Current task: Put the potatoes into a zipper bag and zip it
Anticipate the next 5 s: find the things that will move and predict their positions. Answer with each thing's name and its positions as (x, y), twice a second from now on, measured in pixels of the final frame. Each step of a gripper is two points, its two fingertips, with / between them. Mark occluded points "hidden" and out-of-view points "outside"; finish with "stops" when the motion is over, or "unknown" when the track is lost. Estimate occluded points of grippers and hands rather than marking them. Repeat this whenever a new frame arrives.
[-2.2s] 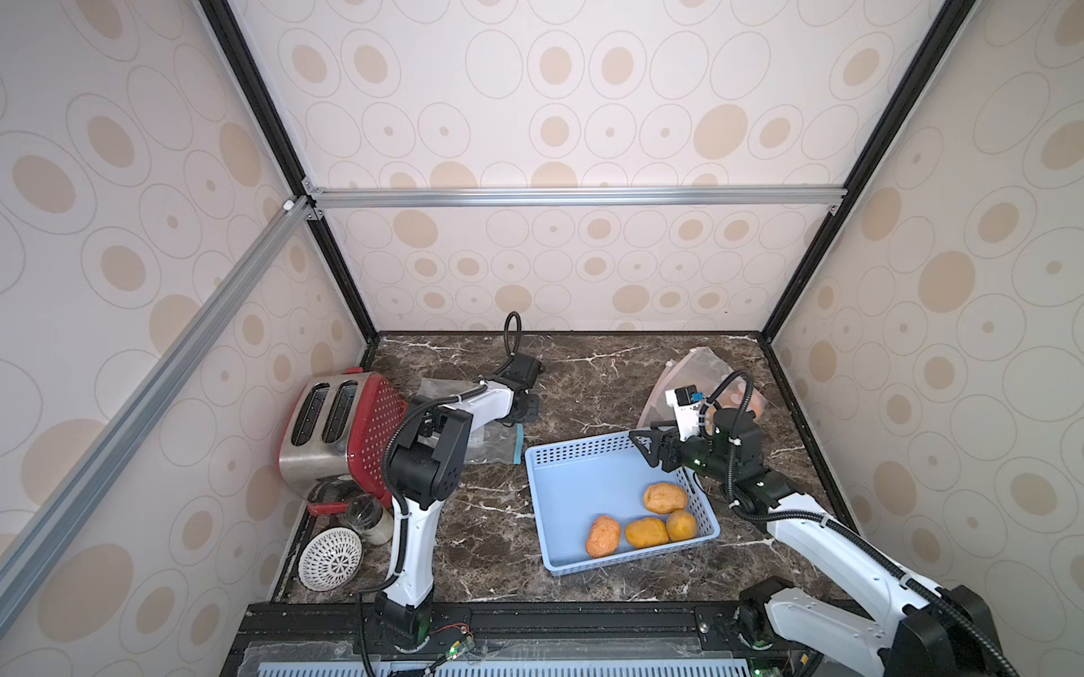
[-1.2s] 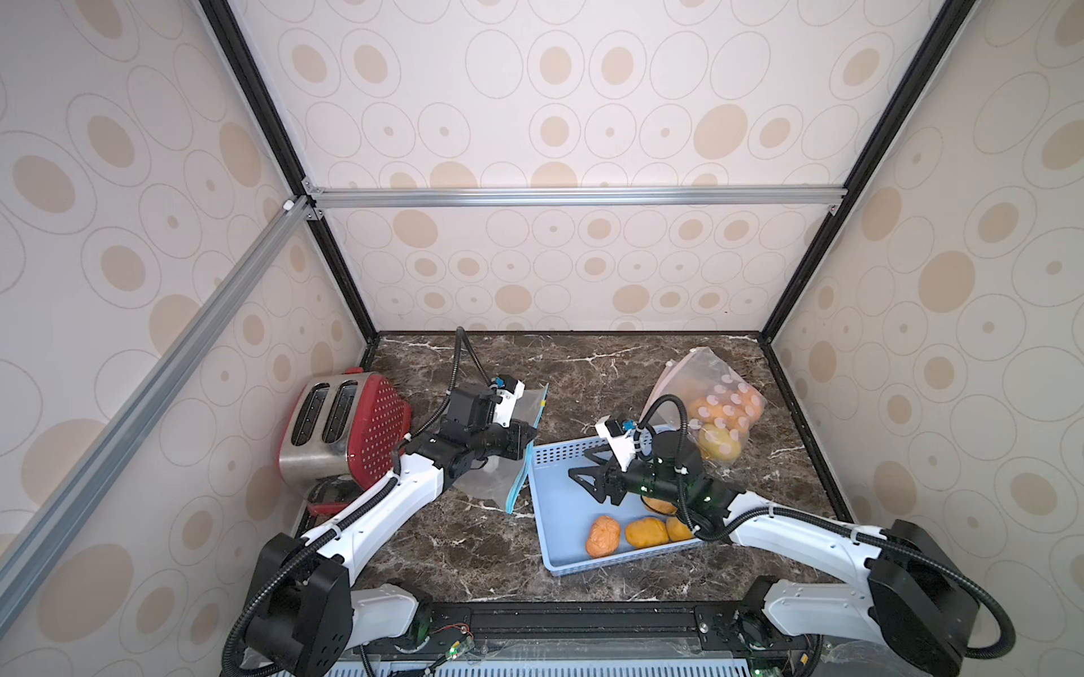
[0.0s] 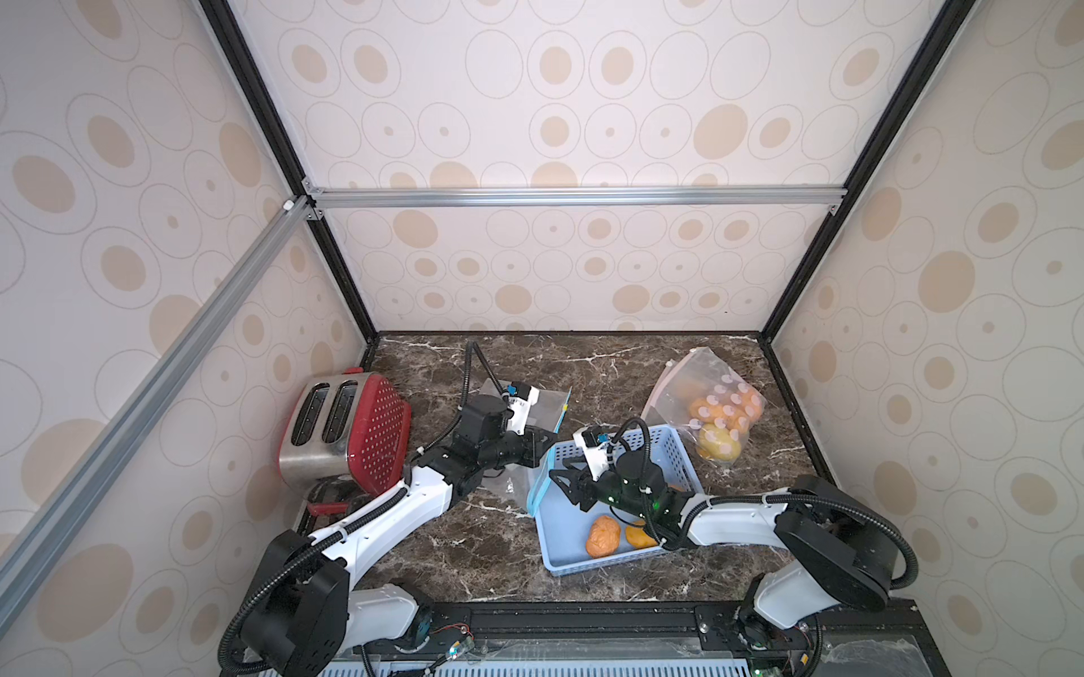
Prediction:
robot's left gripper: (556, 438)/(557, 438) (558, 440)/(559, 440) (551, 441)/(565, 445) (538, 438)/(555, 446) (532, 432)/(550, 443) (533, 434)/(551, 446) (538, 447)/(555, 461) (533, 447)/(549, 460) (528, 431)/(544, 442) (540, 429)/(549, 435) (529, 423)/(530, 423)

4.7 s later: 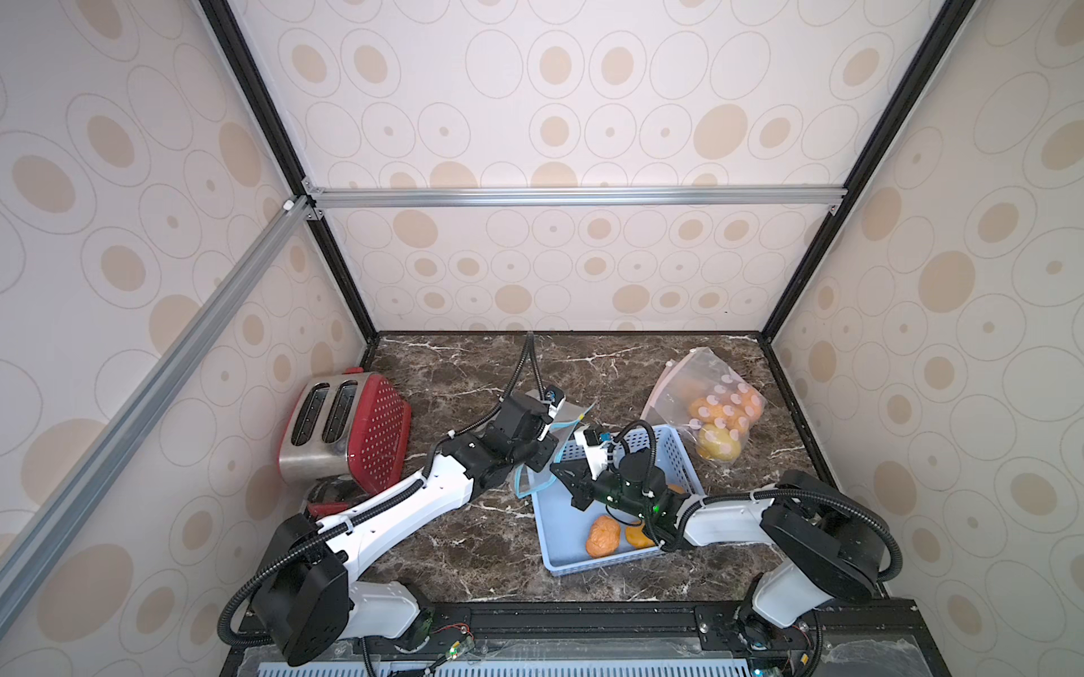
clear zipper bag with blue seal: (542, 440) (527, 435) (491, 422) (473, 410) (477, 409) (474, 424) (473, 437) stops
tan potato: (664, 498) (664, 498) hidden hidden hidden hidden (664, 498) (664, 497) (662, 494) (660, 482) (659, 476)
yellow potato: hidden hidden hidden hidden hidden hidden (681, 526) (680, 526) (670, 526) (651, 521) (644, 518)
yellow potato: (647, 533) (647, 533) (647, 533) (647, 533) (647, 533) (647, 533) (647, 533) (646, 533) (636, 532) (616, 528) (608, 526)
orange potato: (603, 537) (603, 537) (603, 537) (603, 537) (603, 537) (603, 537) (603, 537) (603, 537) (600, 538) (588, 544) (583, 546)
robot's left gripper: (544, 431)/(545, 432) (515, 414)/(516, 415) (499, 411)/(500, 411) (466, 383)/(467, 384) (495, 424)/(496, 425) (500, 429)/(501, 430) (504, 431)/(505, 432) stops
robot's right gripper: (551, 466)/(551, 466) (555, 462)/(555, 462) (554, 463)/(556, 461) (556, 467)/(574, 449) (561, 462)/(581, 445) (589, 454)/(613, 442) (648, 481)/(676, 474) (664, 515)/(698, 510) (649, 518)/(679, 516) (599, 480)/(628, 476) (637, 477)/(669, 473)

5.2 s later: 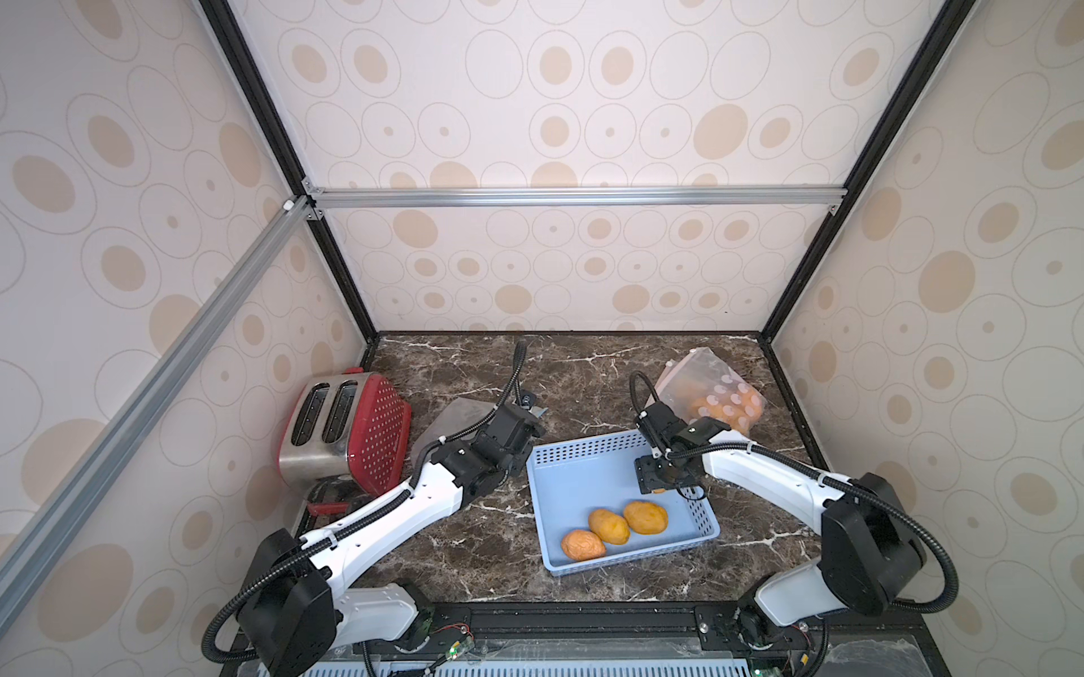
clear zipper bag with blue seal: (473, 437) (473, 437) (473, 437) (473, 437) (473, 437) (496, 437) (549, 420) (523, 413) (520, 423) (505, 423) (473, 404)
tan potato: (659, 476) (655, 472) (652, 466) (643, 457) (630, 445) (584, 442) (578, 413) (571, 369) (550, 349) (542, 361) (545, 364)
robot's left gripper: (506, 435)/(507, 436) (506, 435)/(507, 436) (506, 436)/(507, 437) (506, 436)/(507, 437) (506, 437)/(507, 437) (523, 436)/(524, 437) (561, 398)/(562, 399) (545, 388)/(546, 389) (532, 405)/(533, 406) (522, 396)/(523, 396) (456, 369)/(457, 369)
robot's right gripper: (642, 481)/(674, 478) (640, 479)/(669, 476) (637, 473)/(666, 469) (638, 467)/(659, 464) (624, 456)/(645, 452) (579, 456)/(596, 447) (567, 425)/(584, 419) (560, 377)/(578, 376) (540, 357)/(557, 355) (533, 371)/(550, 368) (537, 375)/(554, 370)

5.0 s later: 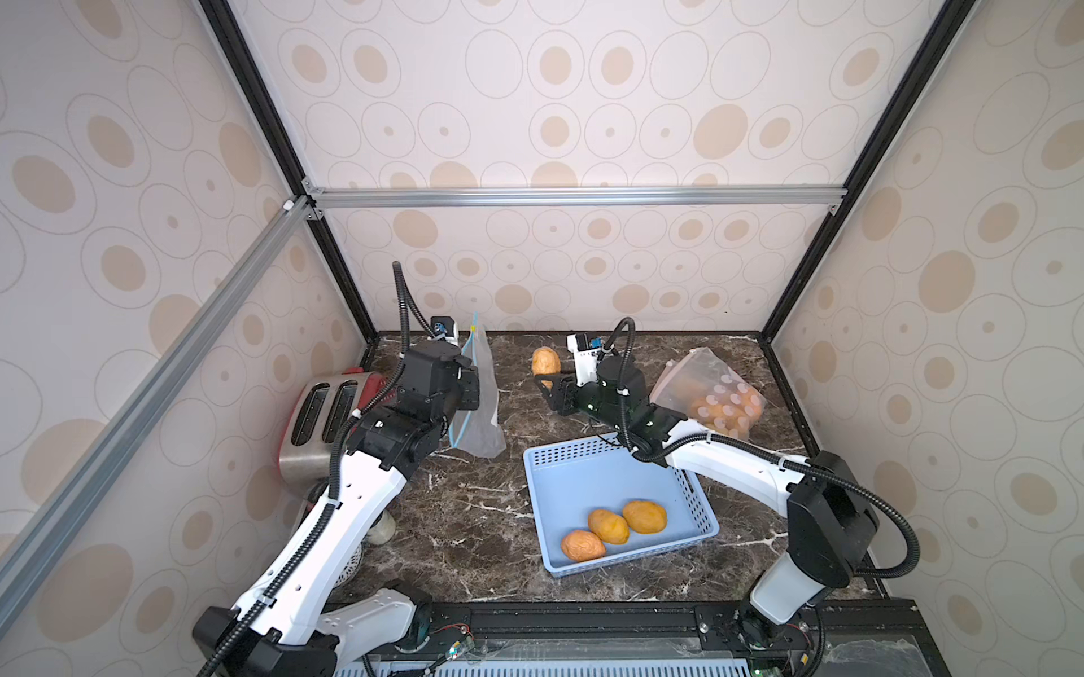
clear zipper bag with blue seal: (473, 401) (484, 435) (492, 441) (487, 429) (481, 420) (478, 412) (479, 411) (477, 413) stops
tan potato: (545, 364) (539, 363) (528, 370) (527, 370) (516, 377) (510, 387) (506, 400) (472, 438) (447, 450) stops
robot's left gripper: (457, 369)/(458, 369) (518, 410)/(519, 410) (526, 401)/(527, 401) (513, 386)/(514, 385) (499, 381)/(500, 380) (494, 376)/(495, 376) (495, 379)/(496, 379) (490, 381)/(491, 381) (485, 388)/(486, 388) stops
robot's right gripper: (537, 375)/(554, 370) (530, 374)/(545, 369) (520, 379)/(535, 377) (518, 381)/(533, 378) (509, 389)/(522, 382) (505, 400)/(518, 391) (503, 407)/(522, 393) (515, 408)/(533, 393) (537, 385)/(559, 373) (582, 407)/(608, 396) (634, 474)/(662, 462)

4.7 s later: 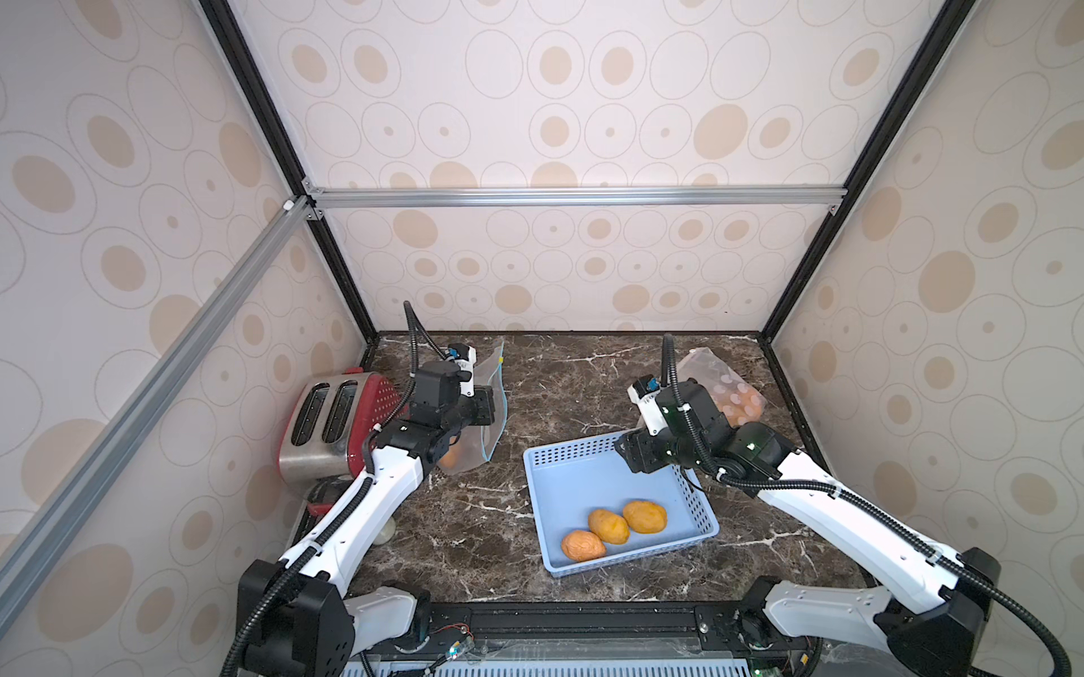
yellow potato: (644, 516) (644, 517) (645, 518) (648, 511) (651, 504) (591, 438) (537, 386) (514, 381) (505, 390) (500, 398) (489, 410)
robot's right gripper: (615, 443)/(643, 432) (637, 488)/(665, 475) (631, 519)/(660, 503) (631, 523)/(658, 508) (631, 504)/(655, 494) (574, 427)/(595, 423) (520, 368)/(535, 366) (503, 374)/(515, 371) (496, 383)/(508, 381) (486, 390)/(500, 386) (484, 394)/(503, 388)

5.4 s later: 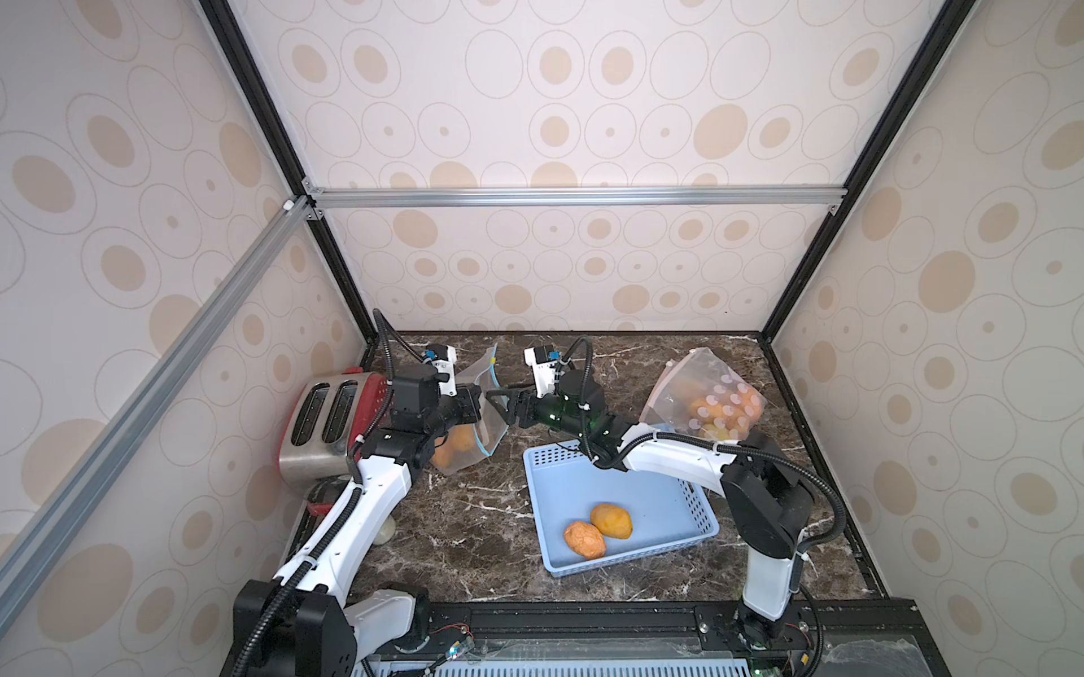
yellow potato: (611, 520) (611, 520) (611, 520) (611, 520) (611, 520) (612, 520) (605, 501) (589, 465) (550, 375) (527, 390) (510, 396)
robot's right gripper: (487, 391)/(507, 385) (509, 378)/(530, 368) (549, 380)/(575, 369) (593, 464)/(619, 450) (602, 520)/(629, 504) (600, 532)/(626, 516) (601, 527)/(619, 516) (582, 474)/(599, 464) (541, 378)/(557, 370) (519, 398)/(533, 389) (499, 407)/(510, 398)

